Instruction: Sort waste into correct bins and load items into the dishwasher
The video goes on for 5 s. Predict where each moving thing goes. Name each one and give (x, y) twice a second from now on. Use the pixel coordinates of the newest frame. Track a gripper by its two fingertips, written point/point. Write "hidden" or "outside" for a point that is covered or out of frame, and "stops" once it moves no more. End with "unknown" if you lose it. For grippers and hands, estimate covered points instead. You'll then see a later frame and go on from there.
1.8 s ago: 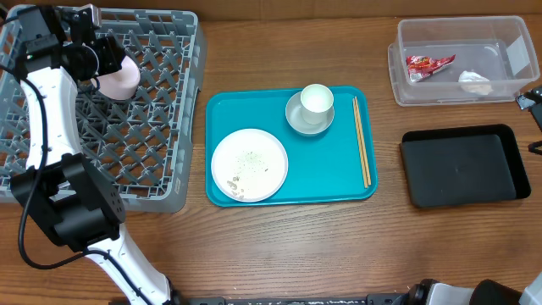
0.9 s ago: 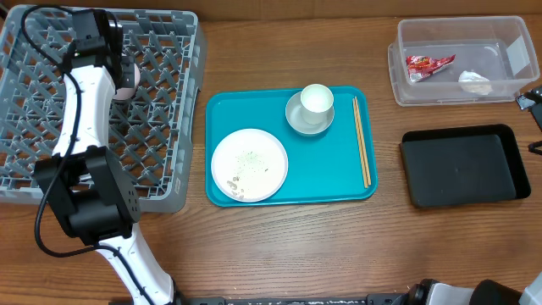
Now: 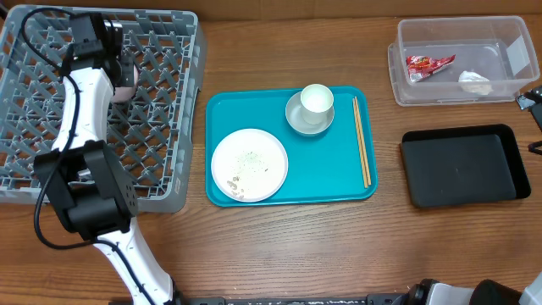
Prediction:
white cup: (316, 103) (316, 103) (316, 103) (316, 103) hidden hidden hidden hidden (252, 41) (158, 79) (119, 97)
robot's left gripper: (112, 75)/(112, 75) (93, 70)/(93, 70) (161, 45)/(191, 35) (294, 68)/(325, 81) (316, 87)/(338, 103) (315, 104)/(334, 119) (325, 107)/(330, 111) (333, 96)/(333, 97) (247, 23)/(247, 23) (136, 63)/(136, 63) (101, 83)/(101, 83)

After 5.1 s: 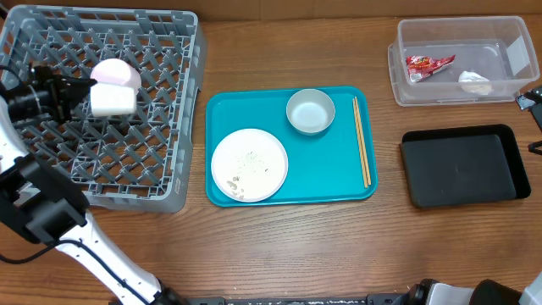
white cup: (113, 100) (115, 102) (126, 114) (120, 120) (114, 135) (110, 140) stops
robot's left gripper: (96, 81)/(96, 81) (96, 85)/(96, 84) (107, 99)/(107, 99) (102, 107)/(102, 107) (95, 119)/(95, 117) (56, 88)/(56, 83) (108, 78)/(108, 78) (98, 127)/(98, 127) (97, 129)/(98, 129) (106, 124)/(106, 124) (103, 113)/(103, 113)

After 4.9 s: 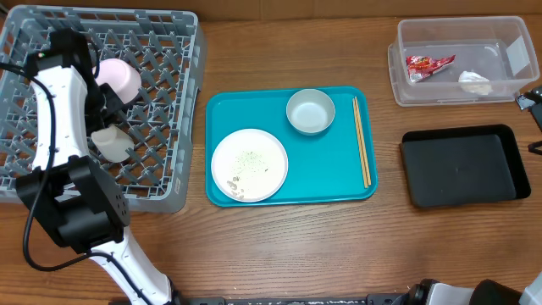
grey bowl: (310, 112) (310, 112) (310, 112) (310, 112) (307, 106) (233, 93) (111, 79) (64, 80) (65, 91) stops
robot's left gripper: (107, 126)/(108, 126) (140, 48)/(148, 41) (279, 69)/(321, 79) (319, 118)/(340, 132) (319, 130)/(320, 130) (324, 78)/(324, 78) (122, 47)/(122, 47) (50, 55)/(50, 55) (59, 74)/(59, 74) (66, 70)/(66, 70) (69, 80)/(67, 77)

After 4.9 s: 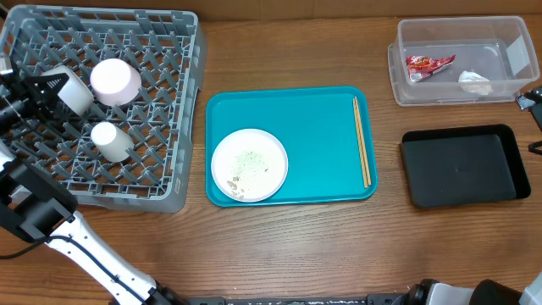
grey bowl: (68, 91) (64, 105) (61, 112) (61, 112) (61, 112) (63, 116) stops
robot's left gripper: (68, 76)/(67, 76) (66, 115)/(64, 106) (31, 113)/(32, 108) (43, 74)/(44, 74) (36, 84)/(37, 84) (46, 108)/(46, 108) (55, 120)/(55, 120) (77, 44)/(85, 24) (264, 67)/(284, 57) (346, 119)/(368, 123) (354, 132)/(363, 131)

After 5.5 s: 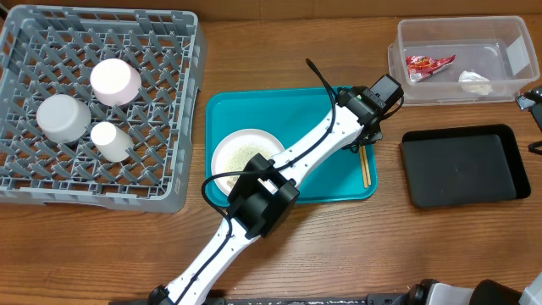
wooden chopstick: (360, 142) (360, 142) (360, 142) (360, 142) (360, 142) (360, 142) (357, 143) (337, 125) (306, 93) (230, 66) (169, 56)
robot's left gripper: (350, 139)/(361, 137) (352, 136)/(364, 134) (352, 133)/(360, 133) (350, 134)/(361, 133) (349, 133)/(360, 133) (349, 133)/(361, 132) (348, 134)/(361, 134) (353, 135)/(353, 135) (317, 108)/(317, 108) (195, 29)/(195, 29) (163, 42)/(163, 42)

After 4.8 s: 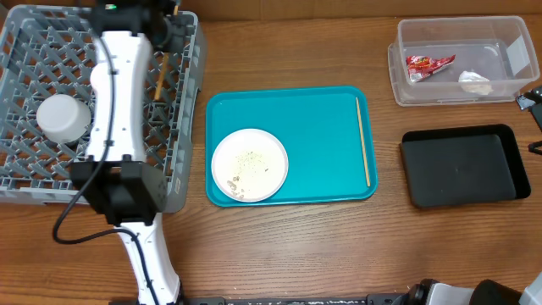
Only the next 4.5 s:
wooden chopstick: (167, 52) (173, 64) (173, 75) (176, 94) (177, 98) stops
robot's left gripper: (170, 39)/(170, 39) (179, 59)/(180, 59) (175, 67)/(175, 67) (164, 70)/(180, 68) (204, 41)/(220, 34) (306, 73)/(329, 61) (354, 122)/(383, 124) (343, 138)/(365, 134) stops

